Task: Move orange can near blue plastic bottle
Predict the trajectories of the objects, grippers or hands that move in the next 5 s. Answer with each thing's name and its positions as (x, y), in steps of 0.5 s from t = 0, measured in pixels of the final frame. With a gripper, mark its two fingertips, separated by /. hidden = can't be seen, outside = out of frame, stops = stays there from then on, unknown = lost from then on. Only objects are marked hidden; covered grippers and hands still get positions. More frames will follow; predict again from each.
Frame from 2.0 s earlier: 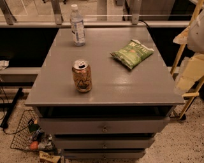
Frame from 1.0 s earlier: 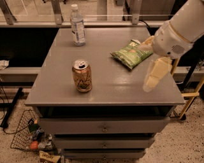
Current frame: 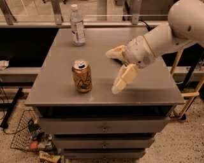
orange soda can: (82, 76) (82, 76) (82, 76) (82, 76) (82, 76) (81, 76) (81, 76) (81, 73) (82, 61) (83, 50) (87, 36)
robot gripper: (114, 92)/(107, 54) (106, 89)/(104, 52) (99, 89)/(100, 53) (93, 90)/(95, 54) (87, 90)/(90, 55) (83, 85)/(86, 59) (78, 80)/(82, 63) (78, 76)/(82, 60) (79, 65)/(83, 49) (79, 53)/(84, 37) (82, 40)/(87, 25)

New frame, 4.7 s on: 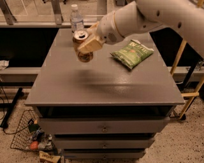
orange soda can: (83, 46) (88, 32) (90, 27) (92, 24) (92, 24) (92, 27) (92, 30) (92, 32) (91, 34) (91, 36) (91, 37)
robot gripper: (80, 49)/(84, 33) (83, 35)/(89, 20) (83, 31)/(90, 17) (85, 27)/(93, 14) (86, 27)/(94, 15) (85, 28)/(94, 17) (85, 30)/(94, 20) (85, 31)/(94, 22) (84, 32)/(93, 24) (85, 35)/(93, 26) (84, 36)/(93, 27)

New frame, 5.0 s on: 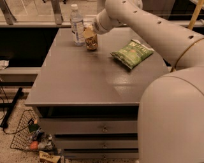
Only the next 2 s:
robot gripper: (84, 36)/(93, 27) (83, 36)/(92, 28) (80, 39)/(93, 26) (76, 40)/(95, 24) (76, 40)/(96, 24)

